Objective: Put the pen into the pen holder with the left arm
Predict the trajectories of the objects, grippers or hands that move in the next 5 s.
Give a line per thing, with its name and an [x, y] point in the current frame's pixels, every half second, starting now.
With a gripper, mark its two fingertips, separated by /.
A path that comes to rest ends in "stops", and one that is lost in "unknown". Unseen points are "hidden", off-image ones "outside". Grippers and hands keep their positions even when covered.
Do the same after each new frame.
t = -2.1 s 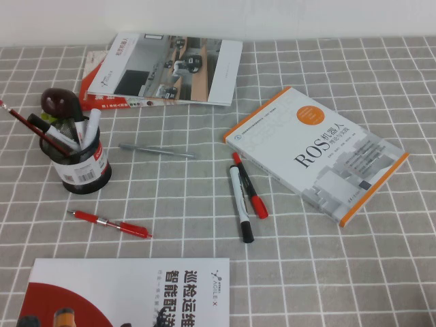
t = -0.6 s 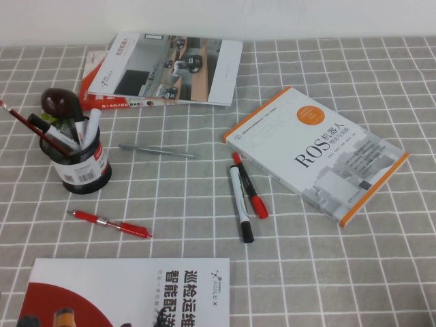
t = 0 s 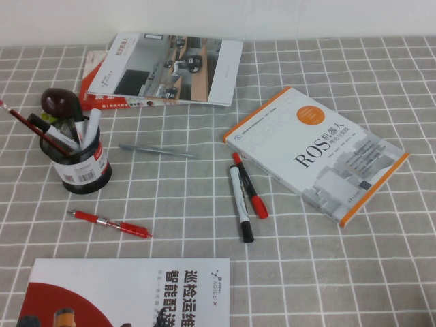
red retractable pen: [110, 224] [110, 224] [110, 224] [110, 224] [110, 224] [110, 224] [110, 224] [110, 224] [110, 224] [114, 220] [125, 192]
robot's left gripper: outside outside [35, 223]/[35, 223] [78, 232]/[78, 232] [95, 220]/[95, 220] [94, 227]/[94, 227] [107, 202]/[103, 227] [108, 211]/[101, 230] [116, 215]/[108, 233] [116, 222]/[113, 228] [125, 194]/[125, 198]

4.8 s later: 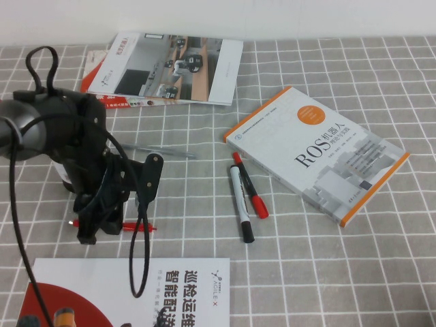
red retractable pen: [113, 225] [144, 141] [73, 96] [37, 94] [41, 99] [53, 104] [55, 113] [59, 122] hidden [71, 143] [71, 143]
robot's left gripper: [115, 223]/[114, 228] [145, 138]/[149, 143] [71, 98]/[77, 101] [33, 91]/[41, 92] [42, 100]/[48, 100] [49, 100]/[55, 99] [51, 111]/[56, 110] [54, 117]/[60, 116] [44, 108]/[72, 104] outside/[2, 87] outside

